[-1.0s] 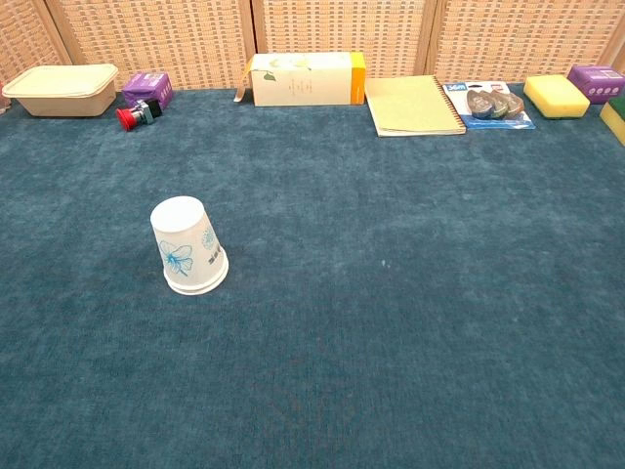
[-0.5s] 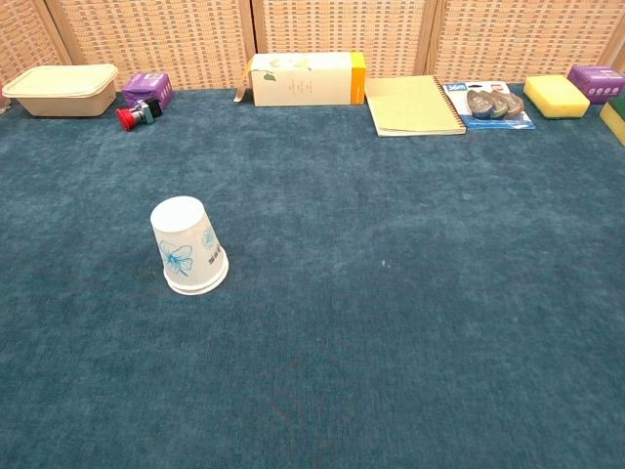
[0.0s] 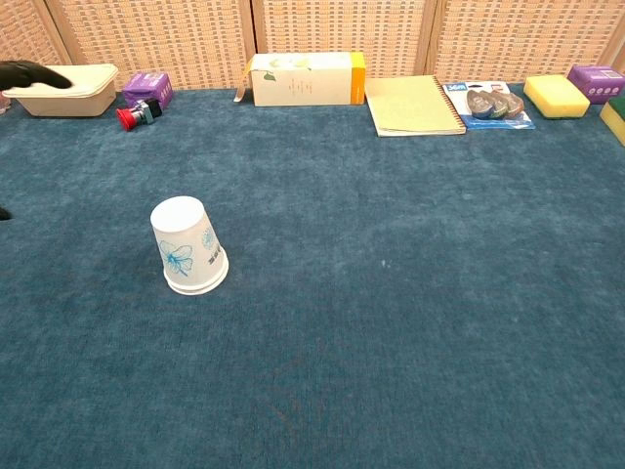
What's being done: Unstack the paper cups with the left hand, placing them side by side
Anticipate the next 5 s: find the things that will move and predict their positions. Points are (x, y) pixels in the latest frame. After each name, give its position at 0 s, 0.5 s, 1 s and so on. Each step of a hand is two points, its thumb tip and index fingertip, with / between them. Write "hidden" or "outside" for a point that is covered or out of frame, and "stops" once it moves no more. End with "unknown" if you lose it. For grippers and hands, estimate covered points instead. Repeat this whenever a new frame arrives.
white paper cup with blue flowers: (188, 243) (188, 243) (188, 243) (188, 243) (190, 242) (180, 226) (173, 213) (152, 207) (98, 169) (89, 213) (102, 234)
white paper cup with green leaves: (189, 249) (189, 249) (189, 249) (189, 249) (191, 248) (182, 232) (180, 229) (188, 251) stops
left robot hand: (10, 216)/(70, 85) (112, 226)/(176, 134) (142, 238)/(197, 165) (158, 243)/(202, 189) (165, 240)/(199, 198) (155, 221)/(188, 181) (146, 208)/(180, 165) (122, 201)/(159, 157) (61, 161)/(101, 116) (56, 208)/(91, 166) (73, 231)/(106, 190)

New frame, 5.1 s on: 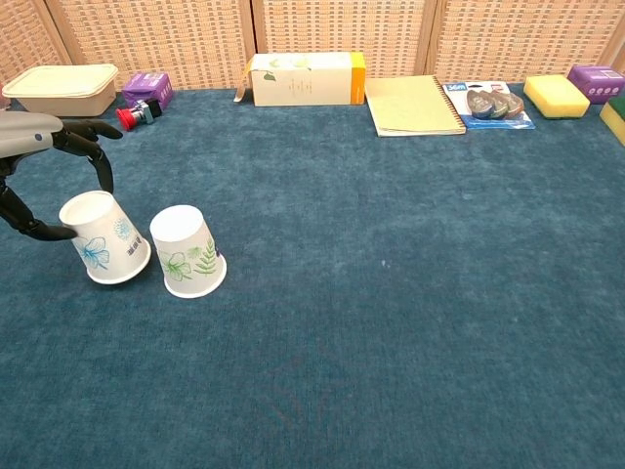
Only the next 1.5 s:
white paper cup with blue flowers: (106, 237) (116, 243) (122, 248) (122, 248)
left robot hand: (76, 234)/(109, 193) (82, 243)/(125, 180) (48, 220)/(89, 113) (0, 171)/(16, 50)

